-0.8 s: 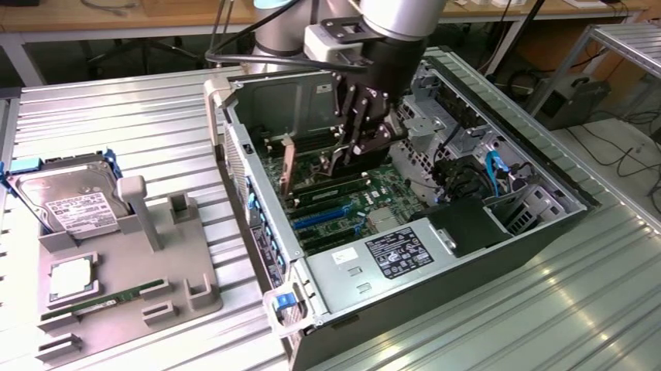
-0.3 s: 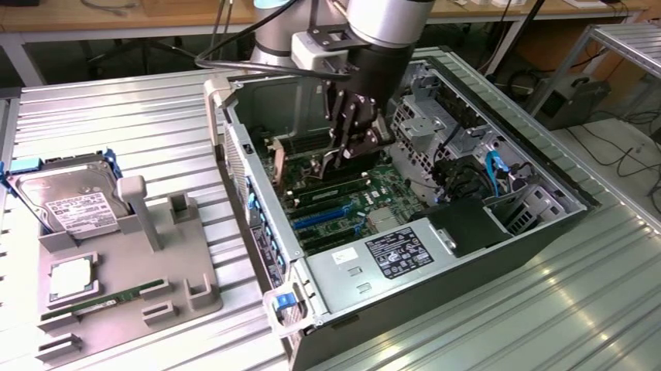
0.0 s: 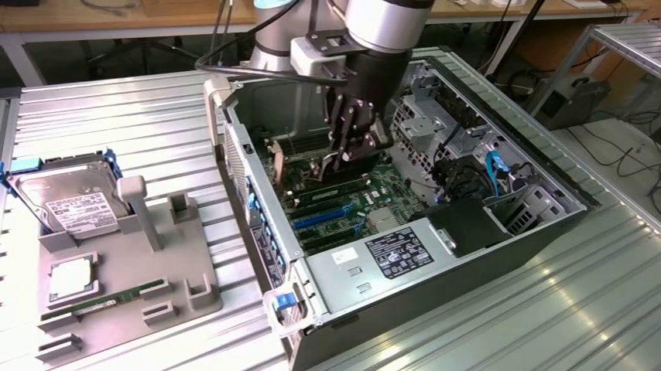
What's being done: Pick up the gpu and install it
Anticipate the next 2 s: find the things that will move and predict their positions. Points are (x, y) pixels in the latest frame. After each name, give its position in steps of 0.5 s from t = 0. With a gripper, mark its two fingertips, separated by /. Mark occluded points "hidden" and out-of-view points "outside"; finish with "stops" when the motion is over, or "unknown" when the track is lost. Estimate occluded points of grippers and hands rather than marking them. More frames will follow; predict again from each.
graphics card with metal bracket: (326, 169) (327, 175) (329, 181) (329, 186) (327, 191)
gripper: (335, 159)/(341, 168) (337, 166)/(343, 175) (339, 174)/(344, 182) (337, 178)/(342, 186) (336, 183)/(341, 191)

